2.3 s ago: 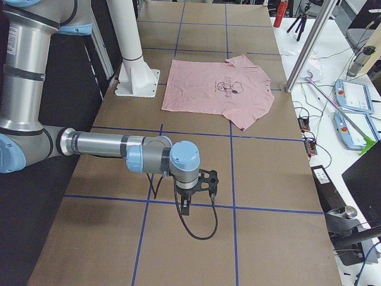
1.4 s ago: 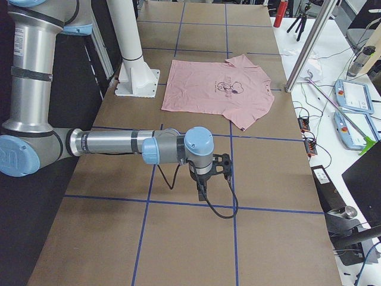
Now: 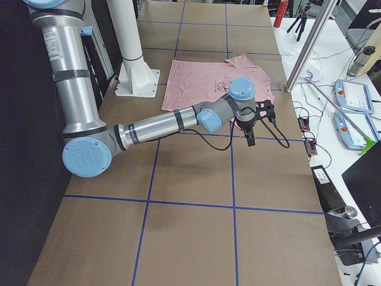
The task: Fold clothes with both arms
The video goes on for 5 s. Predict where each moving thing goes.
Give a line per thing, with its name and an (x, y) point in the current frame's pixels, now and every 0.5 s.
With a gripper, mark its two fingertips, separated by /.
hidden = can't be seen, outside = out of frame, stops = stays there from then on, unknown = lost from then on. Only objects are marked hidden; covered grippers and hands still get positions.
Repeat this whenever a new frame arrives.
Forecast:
robot's left gripper: outside (237, 3)/(232, 7) (237, 8)/(232, 12) stops
robot's right gripper: (246, 127)/(250, 145) (256, 107)/(257, 120) (253, 111)/(254, 119) (249, 119)/(250, 126) (247, 122)/(247, 130) (245, 125)/(246, 132) (244, 126)/(245, 132) (244, 126)/(244, 132) (244, 128)/(244, 129) (245, 118)/(245, 119) (245, 105)/(245, 105)

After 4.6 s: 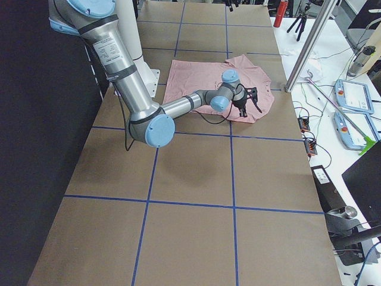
robot's left gripper: (237, 9)/(232, 13) (237, 9)/(232, 13) (237, 9)/(232, 13) (237, 9)/(232, 13) (237, 18)/(233, 22) (240, 31)/(239, 34) (243, 45)/(243, 49) (244, 51)/(244, 55) (244, 53)/(244, 56) (243, 55)/(243, 57) (243, 57)/(243, 57)
robot's right gripper: (245, 116)/(245, 117) (245, 104)/(245, 105) (244, 102)/(244, 102) (245, 95)/(244, 101) (250, 88)/(251, 98) (246, 100)/(250, 113) (244, 103)/(248, 117) stops

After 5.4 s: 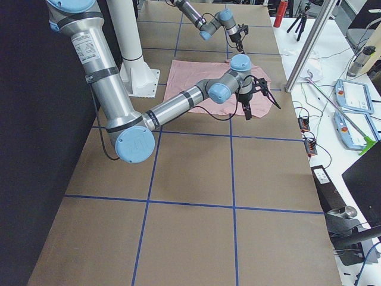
robot's left gripper: (243, 55)/(243, 55) (240, 50)/(240, 50) (238, 49)/(238, 49) (238, 58)/(238, 58) (244, 66)/(244, 66) (242, 66)/(242, 68) (232, 55)/(232, 61) (213, 49)/(211, 54) (193, 53)/(192, 58) (181, 58)/(181, 61) (177, 59)/(177, 62)
robot's right gripper: (244, 106)/(248, 119) (244, 105)/(248, 119) (244, 105)/(248, 119) (244, 106)/(248, 119) (243, 106)/(247, 119) (243, 104)/(247, 117) (234, 93)/(236, 106) (207, 84)/(205, 96) (184, 87)/(180, 97) (180, 87)/(176, 98) (179, 87)/(176, 98)

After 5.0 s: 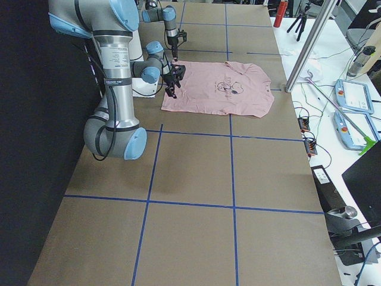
robot's right gripper: (179, 87)/(176, 98) (179, 87)/(176, 98) (179, 87)/(176, 98) (179, 88)/(175, 99) (173, 94)/(170, 102) (169, 100)/(166, 107) (168, 105)/(165, 110) (167, 107)/(165, 111) (166, 108)/(165, 111) (165, 108)/(165, 109) (164, 104)/(164, 104)

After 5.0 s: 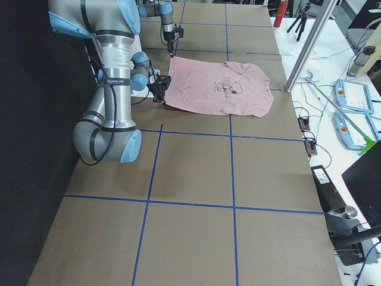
pink T-shirt: (217, 88) (200, 81) (204, 82) (211, 85) (213, 85) stops
robot's left gripper: (172, 58)/(172, 58) (162, 31)/(162, 31) (173, 30)/(173, 30) (202, 33)/(202, 33) (218, 40)/(218, 40) (226, 49)/(226, 49) (227, 54)/(227, 54) (226, 53)/(226, 56) (219, 42)/(218, 49) (201, 50)/(201, 55) (190, 60)/(190, 63)
robot's right gripper: (165, 104)/(165, 104) (155, 85)/(154, 85) (164, 78)/(164, 78) (202, 80)/(202, 80) (228, 90)/(228, 90) (237, 97)/(237, 97) (238, 102)/(238, 103) (236, 104)/(236, 106) (232, 97)/(234, 106) (228, 94)/(229, 104) (227, 94)/(229, 104)

